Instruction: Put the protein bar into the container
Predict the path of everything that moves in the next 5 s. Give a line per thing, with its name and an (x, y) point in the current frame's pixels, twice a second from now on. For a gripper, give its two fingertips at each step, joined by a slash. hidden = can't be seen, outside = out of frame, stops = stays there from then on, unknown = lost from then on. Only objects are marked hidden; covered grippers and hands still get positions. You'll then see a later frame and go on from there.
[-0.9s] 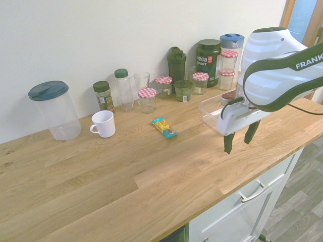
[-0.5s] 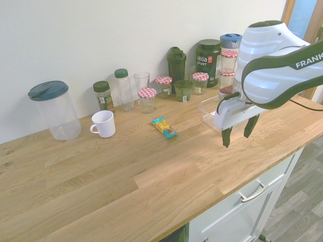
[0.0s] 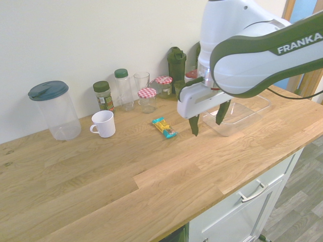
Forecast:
yellow and teal protein bar: (165, 128) (165, 128) (165, 128) (165, 128) (165, 128) (165, 128) (165, 128) (164, 128) (164, 125) (181, 118) (204, 111)
robot gripper: (196, 136)/(218, 125) (175, 139)/(198, 129) (170, 139)/(192, 130) (167, 140)/(188, 131) (166, 140)/(186, 131) (165, 140)/(185, 132) (164, 140)/(183, 132) (164, 137)/(175, 132) (165, 132)/(173, 129) (182, 126)/(190, 123) (204, 118)/(213, 116)

